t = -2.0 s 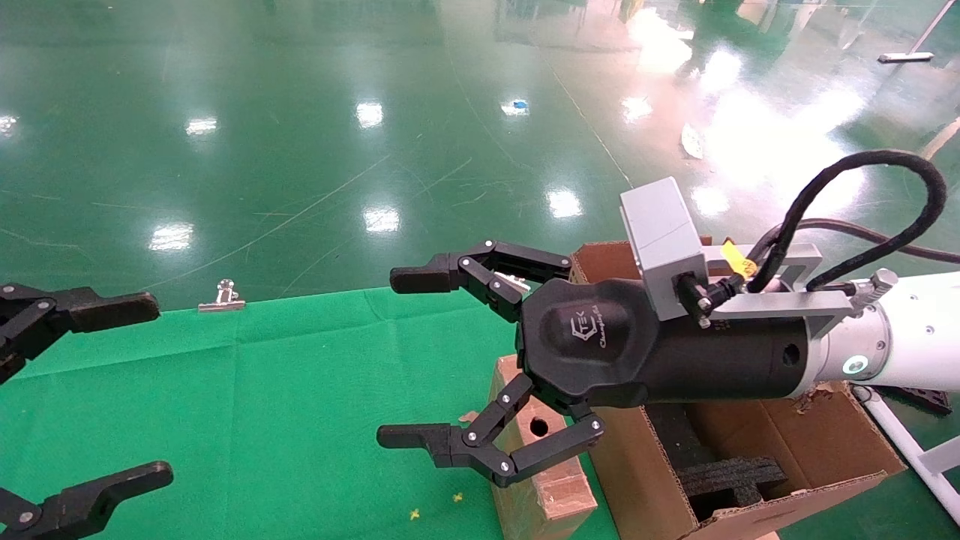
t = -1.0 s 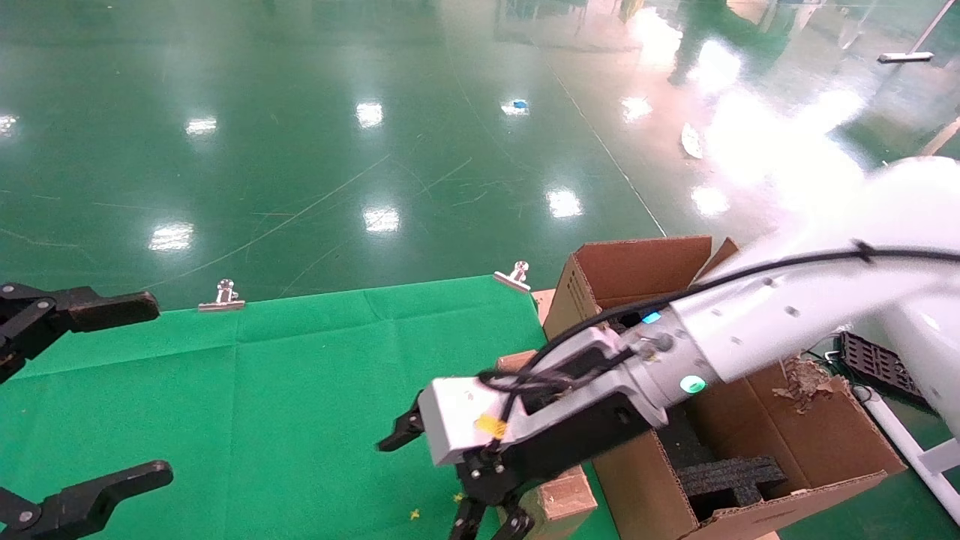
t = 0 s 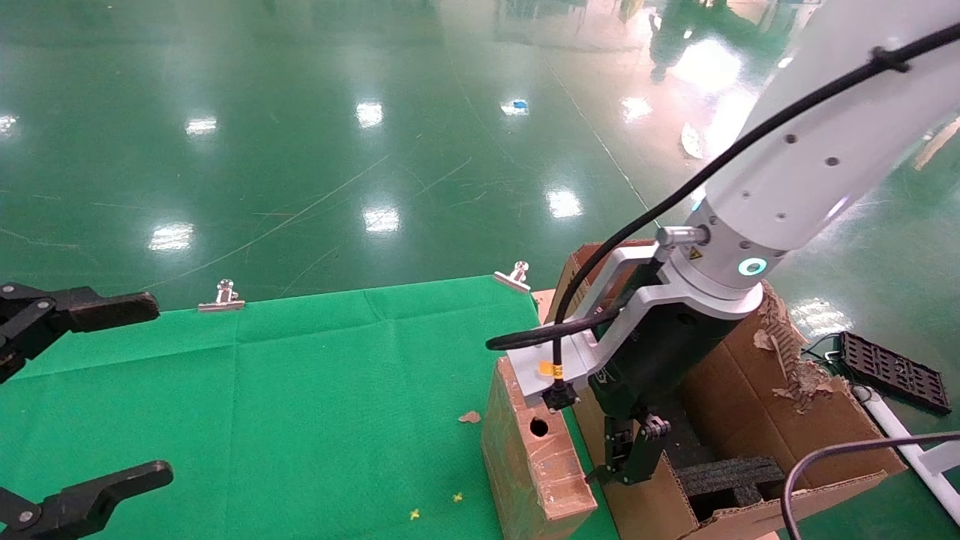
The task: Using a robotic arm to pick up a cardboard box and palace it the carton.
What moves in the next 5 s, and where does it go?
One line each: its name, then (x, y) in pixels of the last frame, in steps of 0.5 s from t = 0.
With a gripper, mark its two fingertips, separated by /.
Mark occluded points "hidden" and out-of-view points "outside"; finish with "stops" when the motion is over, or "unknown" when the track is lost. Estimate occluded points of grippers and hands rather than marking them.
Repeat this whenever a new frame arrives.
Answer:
small brown cardboard box: (530, 456) (530, 456) (530, 456) (530, 456) (530, 456) (537, 453) (570, 417) (642, 333) (713, 250) (754, 224) (750, 287)
robot's left gripper: outside/(34, 379) outside/(34, 379) outside/(34, 379) outside/(34, 379) outside/(34, 379) outside/(36, 380) (57, 527)/(50, 389) (79, 481)/(74, 414) (84, 454)/(82, 436) (84, 449)/(83, 441) (83, 457)/(82, 434)
robot's right gripper: (572, 476)/(539, 399) (573, 467)/(544, 394) (564, 474)/(545, 399) (533, 455)/(562, 398) (522, 481)/(558, 430) (535, 498)/(566, 446) (548, 493)/(570, 455) (523, 326)/(533, 313) (675, 177)/(685, 169) (768, 286)/(779, 282) (790, 364)/(801, 362)

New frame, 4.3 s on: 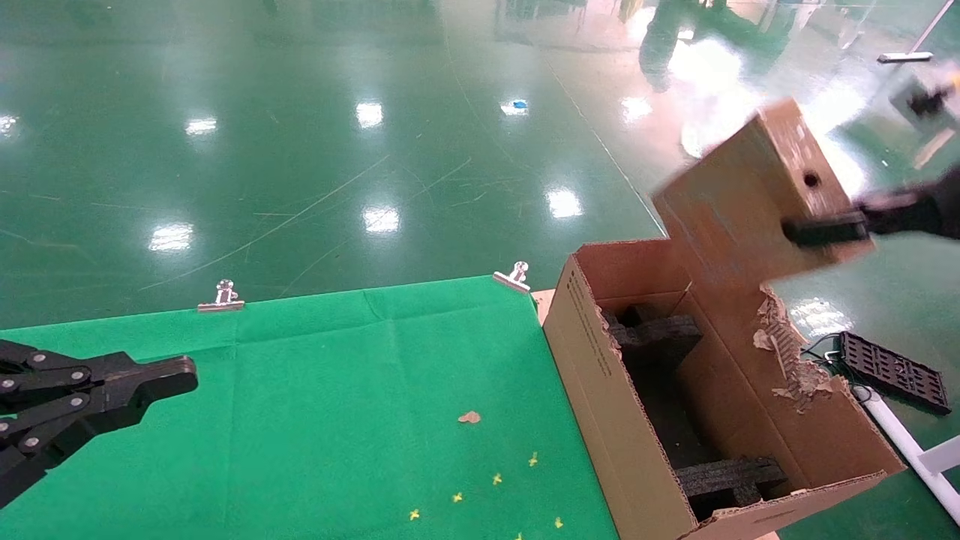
small brown cardboard box: (756, 199) (752, 262) (748, 325) (744, 387) (726, 395) (715, 400) (704, 406) stops
robot's left gripper: (84, 449)/(83, 441) (84, 451)/(83, 439) (81, 474)/(77, 420) (62, 518)/(56, 393) outside/(37, 381) stops
robot's right gripper: (748, 239)/(758, 233) (782, 342)/(793, 340) (790, 380)/(801, 378) (759, 406)/(769, 404) (732, 420)/(741, 417) (734, 421)/(744, 417) (734, 409)/(756, 401) (720, 313)/(755, 295) (722, 206)/(766, 174) (631, 221)/(665, 181) (527, 270)/(551, 217)

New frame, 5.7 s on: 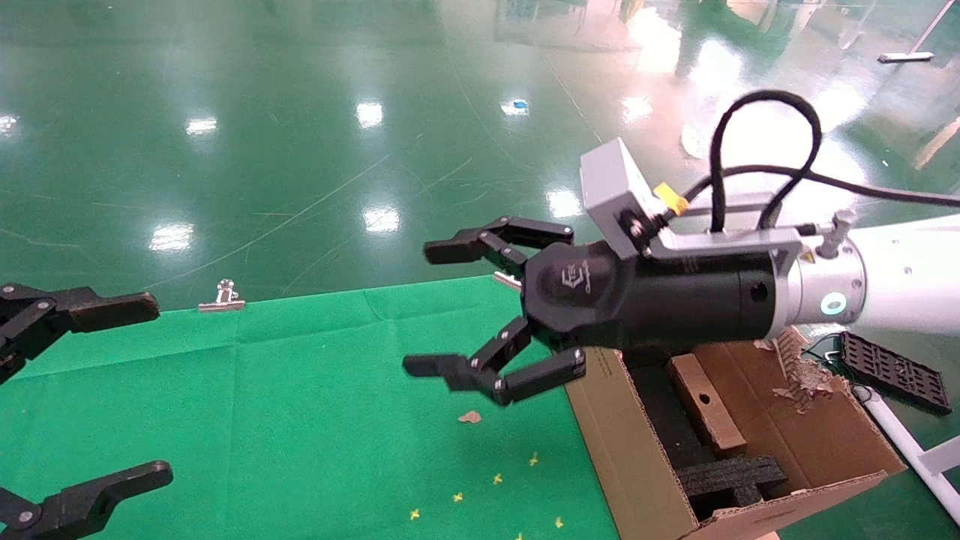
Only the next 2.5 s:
robot's right gripper: (425, 365)/(437, 278) (400, 438)/(405, 316) stops

